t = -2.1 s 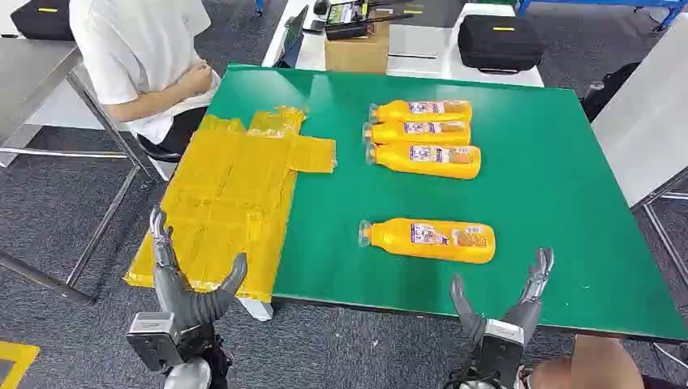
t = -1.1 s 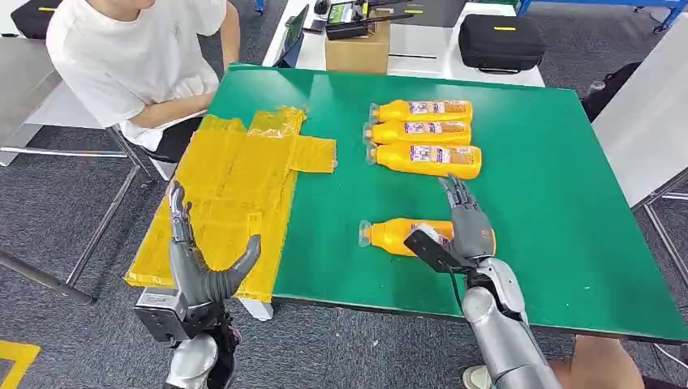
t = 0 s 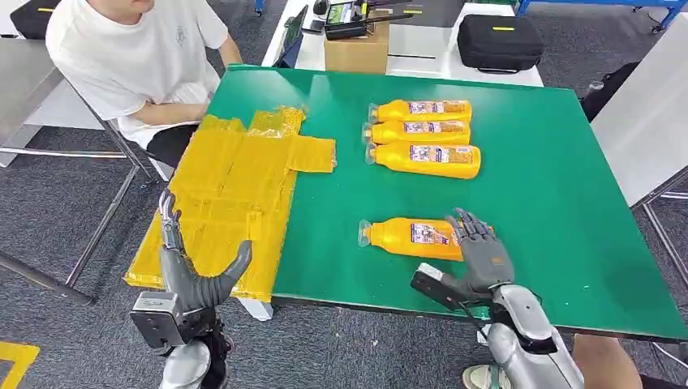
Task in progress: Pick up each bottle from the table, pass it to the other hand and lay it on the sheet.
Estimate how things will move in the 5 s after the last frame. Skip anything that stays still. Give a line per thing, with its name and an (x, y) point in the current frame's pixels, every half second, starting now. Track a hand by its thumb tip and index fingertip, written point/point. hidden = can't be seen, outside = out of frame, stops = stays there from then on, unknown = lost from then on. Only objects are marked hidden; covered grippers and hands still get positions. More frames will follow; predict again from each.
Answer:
orange detergent bottle: (430, 240) (430, 239) (431, 237) (429, 235) (424, 235) (417, 232) (393, 219) (295, 255) (275, 262) (255, 269) (252, 248)
left robot hand: (247, 242)/(169, 192) (248, 239)/(170, 189) (246, 237)/(168, 187) (246, 237)/(167, 188) (251, 242)/(176, 190) (288, 273)/(234, 205) (338, 325)/(310, 228) (320, 312)/(282, 231) (306, 309)/(278, 231) (292, 306)/(274, 231) (289, 284)/(232, 241)
right robot hand: (435, 270)/(448, 217) (444, 261)/(454, 211) (448, 259)/(461, 213) (452, 259)/(463, 217) (447, 265)/(458, 223) (417, 274)/(448, 234) (383, 261)/(425, 224) (306, 293)/(326, 234) (296, 311)/(313, 234) (286, 328)/(301, 233) (333, 330)/(355, 236)

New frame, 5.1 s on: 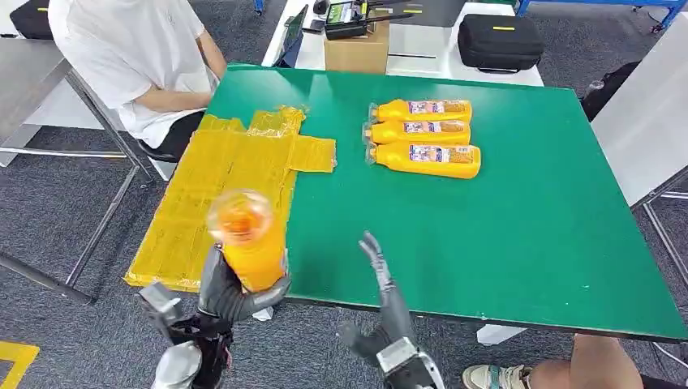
orange detergent bottle: (252, 244) (234, 244) (233, 247) (243, 238) (272, 250) (267, 249) (251, 244) (229, 139) (240, 131) stops
orange detergent bottle: (426, 159) (426, 159) (426, 159) (426, 159) (425, 228) (430, 249) (436, 255) (435, 256) (435, 254) (432, 248) (422, 253)
left robot hand: (288, 279)/(224, 243) (250, 269)/(220, 224) (240, 269)/(239, 221) (246, 259)/(252, 208) (274, 282)/(272, 213) (261, 252)/(228, 182) (235, 206)/(167, 141) (200, 211)/(108, 141) (206, 215)/(112, 139) (218, 214)/(132, 135) (240, 225)/(164, 144)
right robot hand: (342, 331)/(365, 236) (453, 323)/(503, 222) (456, 313)/(502, 215) (442, 306)/(480, 212) (440, 306)/(475, 213) (434, 295)/(462, 216) (427, 280)/(447, 220) (432, 275)/(465, 222) (448, 266)/(471, 223) (453, 262)/(464, 222) (449, 272)/(452, 233)
person's right hand: (212, 93)/(219, 100) (211, 83)/(219, 90) (278, 86)/(289, 96) (390, 126)/(409, 138) (395, 204)/(413, 219) (324, 220)/(340, 238) (237, 216)/(251, 236) (212, 117)/(216, 137) (212, 88)/(216, 100) (213, 79)/(221, 86) (212, 86)/(219, 93)

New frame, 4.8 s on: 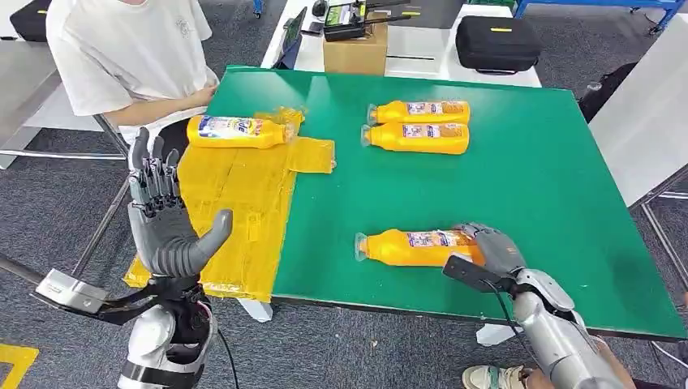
orange detergent bottle: (429, 248) (413, 261) (408, 224) (330, 234) (274, 250) (266, 240) (258, 230) (245, 221) (225, 215) (227, 224) (248, 232)
orange detergent bottle: (419, 136) (419, 136) (419, 136) (419, 136) (418, 151) (416, 187) (414, 223) (413, 245) stops
left robot hand: (227, 212)/(144, 130) (260, 244)/(195, 165) (307, 290)/(259, 208) (318, 294)/(274, 199) (317, 276)/(272, 186) (305, 263)/(256, 193) (293, 250)/(241, 200) (274, 241)/(231, 200) (245, 239)/(232, 188) (243, 243)/(241, 198) (259, 246)/(267, 206)
right robot hand: (454, 261)/(456, 227) (442, 289)/(447, 243) (425, 268)/(468, 213) (365, 274)/(396, 208) (327, 291)/(342, 219) (333, 305)/(346, 222) (338, 319)/(350, 225) (350, 325)/(364, 223) (369, 318)/(392, 213) (379, 314)/(398, 205) (388, 311)/(407, 195)
person's right hand: (212, 87)/(219, 93) (212, 85)/(219, 91) (213, 67)/(221, 74) (279, 66)/(291, 74) (380, 105)/(396, 115) (387, 143)/(403, 152) (395, 181)/(411, 188) (347, 168)/(362, 174) (217, 79)/(227, 85) (208, 73)/(217, 79) (208, 75)/(217, 81)

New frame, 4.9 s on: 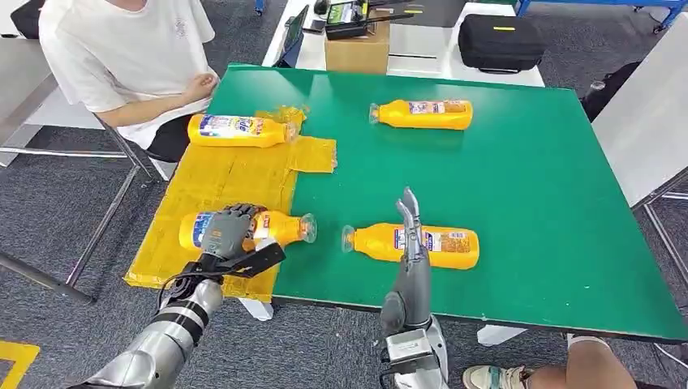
orange detergent bottle: (245, 231) (258, 235) (260, 236) (259, 234) (241, 200) (225, 161) stops
orange detergent bottle: (413, 245) (413, 245) (413, 245) (413, 245) (413, 245) (413, 243) (413, 243) (414, 241) (418, 229) (417, 219) (419, 199)
left robot hand: (256, 245)/(263, 208) (273, 250)/(281, 197) (281, 261)/(284, 196) (268, 228)/(237, 167) (236, 207)/(173, 152) (226, 215)/(152, 150) (241, 225)/(167, 150) (251, 232)/(182, 154) (281, 259)/(237, 170) (291, 268)/(256, 178) (297, 271)/(258, 183)
right robot hand: (386, 312)/(404, 196) (396, 306)/(416, 190) (397, 306)/(416, 187) (388, 291)/(406, 200) (383, 283)/(406, 218) (399, 280)/(427, 226) (414, 273)/(439, 219) (420, 264)/(441, 213) (436, 254)/(449, 213) (440, 252)/(450, 213) (425, 239)/(450, 200)
person's right hand: (208, 74)/(216, 81) (210, 77)/(219, 84) (158, 80)/(174, 81) (182, 155)/(193, 166) (185, 174)/(192, 190) (176, 144)/(177, 159) (185, 123)/(186, 136) (195, 77)/(208, 82) (203, 83)/(214, 89) (204, 83)/(215, 88) (256, 58)/(265, 65)
second person's hand: outside outside outside outside outside (667, 296)/(677, 310) (655, 290)/(672, 311) (654, 281)/(669, 305) (656, 280)/(673, 301) outside outside

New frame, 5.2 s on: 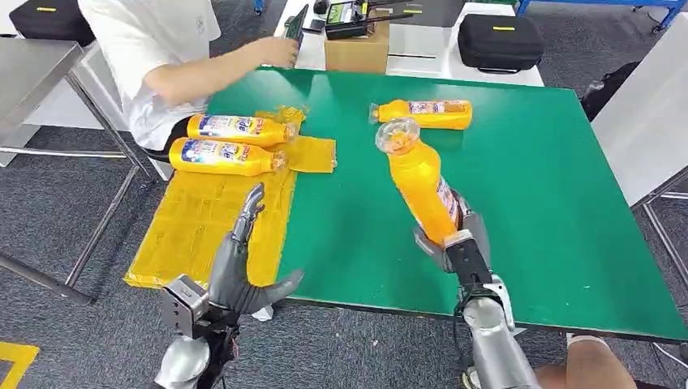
orange detergent bottle: (423, 187) (366, 218) (316, 244) (299, 245) (280, 227) (253, 212) (220, 206) (218, 220) (238, 222) (238, 222) (234, 217)
orange detergent bottle: (423, 114) (424, 133) (419, 177) (408, 230) (403, 251) stops
left robot hand: (301, 274)/(261, 185) (323, 300)/(290, 202) (331, 304)/(303, 211) (328, 287)/(305, 212) (312, 255)/(266, 207) (277, 232)/(235, 195) (234, 224)/(229, 182) (237, 232)/(234, 197) (262, 257)/(274, 198) (262, 204)/(228, 142) (253, 176)/(187, 114)
right robot hand: (416, 230)/(450, 191) (375, 260)/(392, 204) (333, 289)/(339, 216) (310, 302)/(323, 216) (306, 307)/(321, 221) (322, 307)/(328, 225) (342, 307)/(335, 227) (338, 304)/(328, 222) (340, 290)/(326, 211) (344, 294)/(338, 217) (357, 293)/(359, 221)
person's right hand: (291, 42)/(299, 50) (397, 111)/(414, 115) (398, 141)/(416, 152) (383, 161)/(398, 175) (272, 107)/(283, 118) (204, 76)/(213, 84) (206, 95)/(215, 101) (208, 95)/(216, 101) (209, 93)/(216, 100) (188, 136)/(188, 148) (176, 153)/(174, 165)

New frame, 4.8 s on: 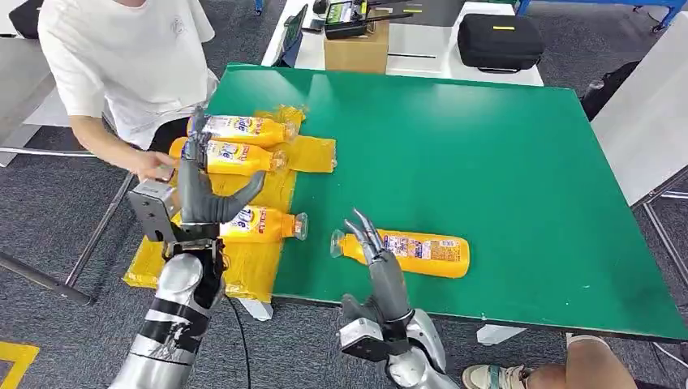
orange detergent bottle: (238, 222) (228, 209) (219, 195) (211, 184) stops
orange detergent bottle: (403, 251) (403, 250) (403, 248) (402, 245) (401, 232) (401, 222) (396, 212) (387, 199) (366, 201) (327, 225) (287, 249)
left robot hand: (261, 173)/(200, 109) (240, 181)/(168, 122) (220, 190)/(135, 135) (205, 197)/(114, 145) (222, 204)/(147, 150) (234, 211)/(167, 156) (258, 232)/(202, 169) (295, 264)/(259, 187) (318, 283)/(294, 197) (321, 284)/(298, 194) (323, 285)/(301, 192)
right robot hand: (347, 297)/(346, 221) (371, 288)/(379, 221) (396, 280)/(411, 221) (414, 270)/(436, 220) (419, 257)/(434, 218) (427, 255)/(437, 217) (417, 252)/(434, 209) (400, 242)/(427, 195) (380, 245)/(408, 192) (356, 267)/(372, 207) (333, 289)/(335, 223)
person's right hand: (176, 162)/(171, 176) (176, 139)/(179, 149) (176, 115)/(186, 123) (179, 105)/(190, 112) (190, 124)/(187, 137) stops

